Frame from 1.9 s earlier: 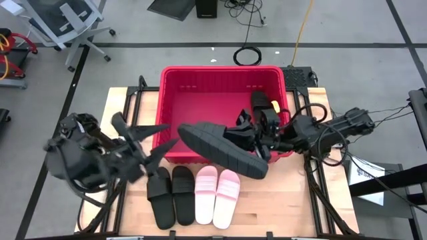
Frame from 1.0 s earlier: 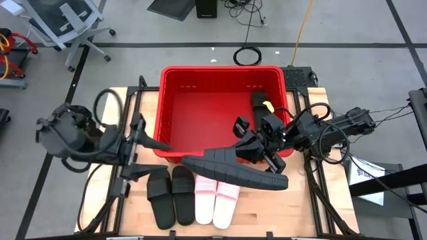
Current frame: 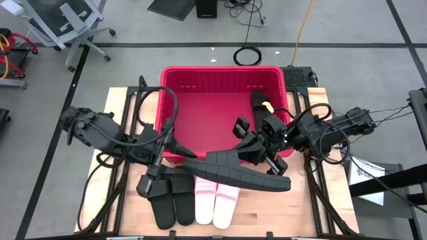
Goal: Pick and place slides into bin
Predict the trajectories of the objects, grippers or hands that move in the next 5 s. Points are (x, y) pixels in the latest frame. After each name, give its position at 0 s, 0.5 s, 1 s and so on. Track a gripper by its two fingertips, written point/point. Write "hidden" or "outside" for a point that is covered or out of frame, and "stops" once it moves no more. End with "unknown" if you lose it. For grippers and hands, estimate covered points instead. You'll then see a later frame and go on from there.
dark gray slide: (236, 171) (236, 170) (237, 171) (235, 172) (223, 166) (208, 138) (197, 80) (207, 52) (229, 55) (241, 63) (243, 63)
robot's left gripper: (195, 159)/(190, 175) (195, 157)/(193, 165) (195, 169)/(195, 170) (193, 172)/(192, 172) (176, 171)/(176, 172) (161, 143)/(161, 144) (160, 88)/(160, 89) (179, 62)/(179, 62) (209, 62)/(209, 62) (226, 69)/(227, 69) (228, 67)/(229, 67)
robot's right gripper: (232, 151)/(232, 151) (232, 150)/(232, 150) (232, 151)/(232, 150) (234, 153)/(230, 147) (238, 134)/(232, 125) (252, 97)/(253, 88) (256, 92)/(262, 84) (250, 100)/(258, 92) (237, 106)/(243, 99) (238, 106)/(244, 99) (239, 101)/(245, 95)

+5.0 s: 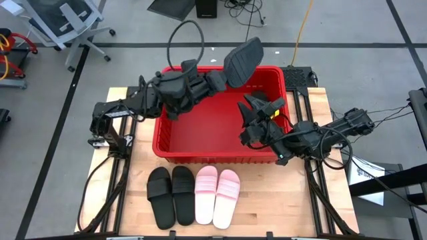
dark gray slide: (243, 63) (245, 60) (247, 60) (249, 64) (249, 66) (251, 67) (259, 68) (257, 78) (253, 90) (249, 102) (245, 106)
robot's left gripper: (228, 66)/(229, 66) (227, 63)/(227, 62) (234, 68)/(235, 68) (234, 69)/(235, 68) (236, 71)/(237, 71) (241, 76)/(243, 76) (232, 69)/(234, 70) (210, 62)/(212, 67) (208, 85)/(209, 98) (206, 95)/(207, 109) (218, 111)/(218, 125)
robot's right gripper: (239, 101)/(245, 94) (239, 96)/(244, 90) (239, 86)/(245, 80) (238, 84)/(243, 77) (240, 81)/(242, 79) (242, 80)/(244, 79) (256, 72)/(258, 71) (271, 71)/(273, 70) (267, 91)/(268, 89) (273, 97)/(273, 95) (262, 98)/(262, 95)

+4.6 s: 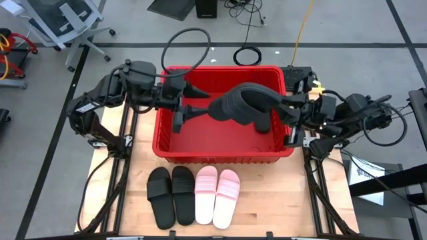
dark gray slide: (248, 105) (244, 106) (240, 108) (238, 108) (235, 108) (233, 108) (215, 107) stops
robot's left gripper: (209, 98)/(209, 112) (220, 113)/(220, 127) (220, 114)/(220, 123) (221, 116)/(221, 119) (221, 114)/(221, 117) (214, 114)/(214, 117) (200, 110)/(200, 113) (199, 108)/(199, 112) (198, 107)/(198, 110) (197, 108)/(197, 112) (198, 111)/(198, 114)
robot's right gripper: (270, 98)/(271, 95) (260, 97)/(261, 95) (258, 98)/(259, 96) (259, 98)/(259, 95) (260, 99)/(261, 92) (270, 97)/(271, 87) (257, 94)/(264, 77) (255, 100)/(261, 81) (240, 137)/(239, 117) (248, 130)/(249, 107) (248, 109)/(255, 89)

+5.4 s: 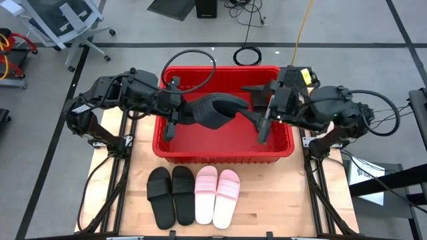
dark gray slide: (214, 110) (213, 109) (209, 118) (209, 122) (211, 125) (211, 128) (211, 128) (219, 121) (234, 105) (252, 94) (261, 98)
robot's left gripper: (198, 112)/(198, 116) (197, 112)/(197, 115) (190, 117)/(190, 120) (191, 120)/(190, 123) (193, 124)/(193, 128) (193, 125)/(192, 128) (191, 126)/(191, 130) (189, 121)/(189, 132) (181, 98)/(184, 109) (176, 78)/(182, 88) (173, 75)/(178, 84)
robot's right gripper: (234, 106)/(241, 89) (234, 101)/(236, 94) (233, 116)/(236, 107) (227, 123)/(229, 113) (225, 129)/(227, 119) (226, 127)/(226, 123) (226, 124)/(226, 123) (237, 115)/(237, 113) (254, 101)/(255, 100) (266, 90)/(267, 89) (266, 91)/(266, 90)

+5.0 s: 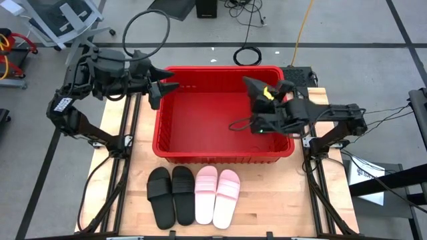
dark gray slide: (261, 98) (263, 102) (265, 106) (265, 111) (267, 112) stops
robot's left gripper: (173, 75)/(178, 84) (171, 74)/(176, 83) (171, 74)/(176, 83) (171, 74)/(176, 83) (171, 74)/(176, 83) (171, 74)/(176, 83) (171, 74)/(176, 83) (171, 74)/(176, 83) (171, 74)/(176, 83) (166, 72)/(171, 82) (151, 73)/(154, 83)
robot's right gripper: (266, 91)/(266, 90) (273, 98)/(273, 97) (274, 101)/(275, 100) (270, 105)/(271, 104) (270, 111)/(271, 109) (270, 115)/(271, 111) (273, 119)/(276, 110) (276, 126)/(278, 115) (273, 126)/(275, 115) (257, 112)/(262, 103) (243, 89)/(248, 82)

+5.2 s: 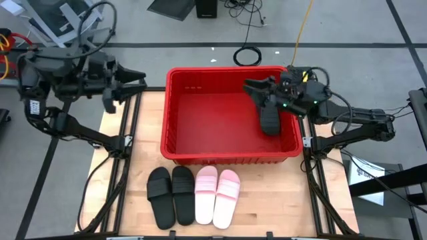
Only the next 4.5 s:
robot's left gripper: (146, 76)/(147, 86) (145, 85)/(143, 96) (145, 84)/(144, 96) (146, 82)/(145, 93) (147, 84)/(147, 95) (147, 86)/(147, 97) (151, 87)/(152, 98) (155, 88)/(156, 99) stops
robot's right gripper: (243, 85)/(244, 80) (259, 108)/(250, 98) (292, 134)/(278, 120) (289, 168)/(275, 149) (231, 206)/(225, 191) (236, 215)/(234, 202) (229, 203)/(227, 193) (227, 194)/(227, 184) (229, 191)/(229, 182) (229, 183)/(230, 177)

